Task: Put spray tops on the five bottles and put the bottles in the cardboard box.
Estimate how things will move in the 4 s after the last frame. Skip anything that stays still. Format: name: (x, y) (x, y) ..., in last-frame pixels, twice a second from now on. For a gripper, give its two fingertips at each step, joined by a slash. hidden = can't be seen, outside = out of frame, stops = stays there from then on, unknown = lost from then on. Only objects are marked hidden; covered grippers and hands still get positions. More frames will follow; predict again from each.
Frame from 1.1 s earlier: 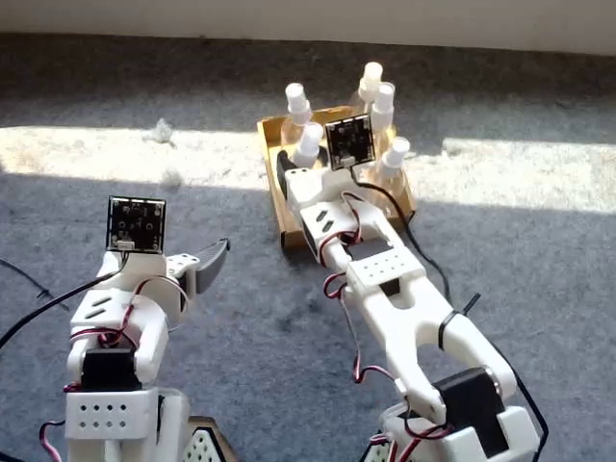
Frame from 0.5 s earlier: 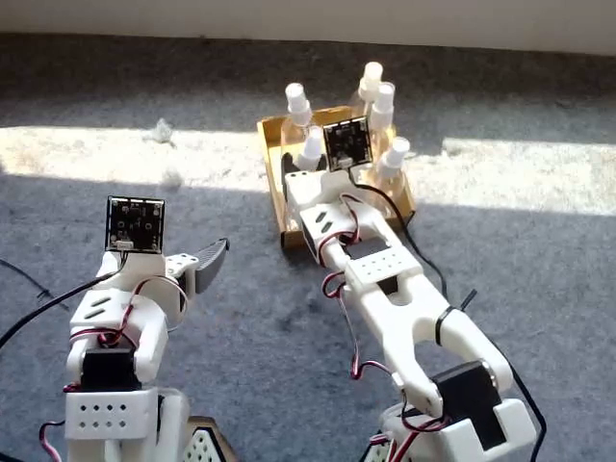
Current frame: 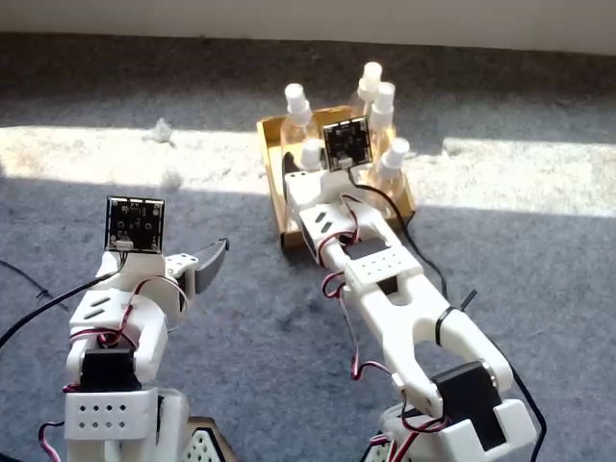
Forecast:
left gripper: (141, 234)/(227, 240) (141, 234)/(227, 240) (141, 235)/(228, 242) (141, 236)/(228, 243) (129, 231)/(218, 235) (136, 252)/(220, 251) (146, 278)/(225, 282) (151, 323)/(230, 330) (151, 323)/(230, 330)
right gripper: (289, 154)/(339, 151) (289, 154)/(339, 151) (289, 142)/(340, 138) (282, 85)/(337, 81) (315, 95)/(326, 92) (375, 234)/(385, 233) (386, 259)/(393, 258) (384, 296)/(393, 295) (383, 328)/(392, 327)

